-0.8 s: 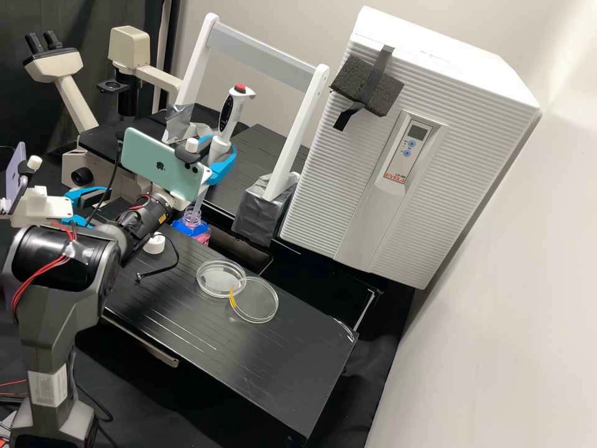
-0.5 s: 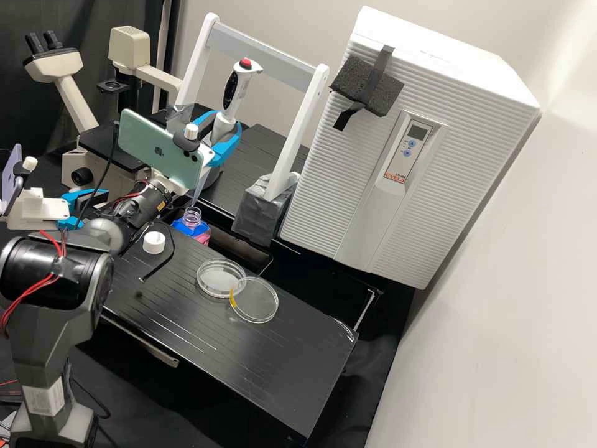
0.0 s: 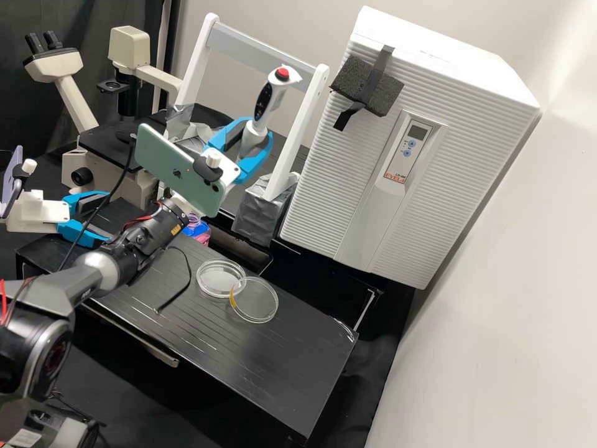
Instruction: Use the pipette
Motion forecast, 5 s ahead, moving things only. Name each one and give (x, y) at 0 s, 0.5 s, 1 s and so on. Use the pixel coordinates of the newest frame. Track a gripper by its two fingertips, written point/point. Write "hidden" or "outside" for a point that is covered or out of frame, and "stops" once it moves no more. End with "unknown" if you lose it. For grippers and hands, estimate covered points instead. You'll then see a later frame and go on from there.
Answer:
white pipette with red button: (254, 137) (266, 164) (267, 175) (264, 174) (263, 172) (253, 158) (238, 126) (238, 105) (239, 85) (240, 89) (240, 96)
robot's left gripper: (103, 241)/(100, 198) (105, 242)/(103, 198) (103, 250)/(107, 202) (103, 251)/(107, 203) (103, 249)/(106, 202) (97, 163)/(90, 129) (98, 130)/(87, 102) (103, 108)/(89, 87) (106, 110)/(91, 89) (107, 112)/(93, 90) (109, 113)/(97, 91)
robot's right gripper: (266, 138)/(248, 124) (281, 176)/(264, 162) (284, 181)/(267, 166) (275, 178)/(258, 165) (276, 178)/(258, 165) (260, 168)/(241, 157) (257, 82)/(238, 74) (253, 90)/(235, 83) (254, 88)/(236, 80) (253, 94)/(235, 86) (255, 103)/(237, 95)

